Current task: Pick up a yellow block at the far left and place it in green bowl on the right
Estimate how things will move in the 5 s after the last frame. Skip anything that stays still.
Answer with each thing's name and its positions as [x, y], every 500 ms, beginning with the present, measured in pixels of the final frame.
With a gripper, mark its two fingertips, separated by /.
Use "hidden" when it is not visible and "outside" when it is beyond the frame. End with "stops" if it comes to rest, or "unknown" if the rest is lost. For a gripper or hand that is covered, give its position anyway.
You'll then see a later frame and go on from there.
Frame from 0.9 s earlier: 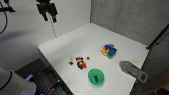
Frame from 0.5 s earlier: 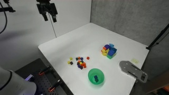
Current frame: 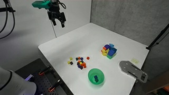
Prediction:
small yellow block: [71, 59] [71, 59] [71, 59] [71, 59] [71, 59] [71, 59] [71, 59] [71, 59] [71, 57] [76, 60] [82, 64]
gripper: [63, 27]/[56, 26] [70, 35]/[63, 33] [73, 44]/[67, 41] [73, 50]/[68, 46] [74, 51]/[69, 48] [74, 56]/[69, 52] [73, 59]/[69, 55] [73, 60]/[69, 58] [72, 59]/[70, 58] [74, 56]/[73, 54] [83, 63]/[81, 61]

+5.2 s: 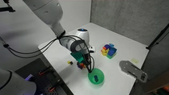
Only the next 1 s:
small yellow block: [85, 66] [93, 79] [95, 80]
gripper: [87, 68]/[85, 66] [92, 75]/[89, 71] [84, 65]/[78, 59]

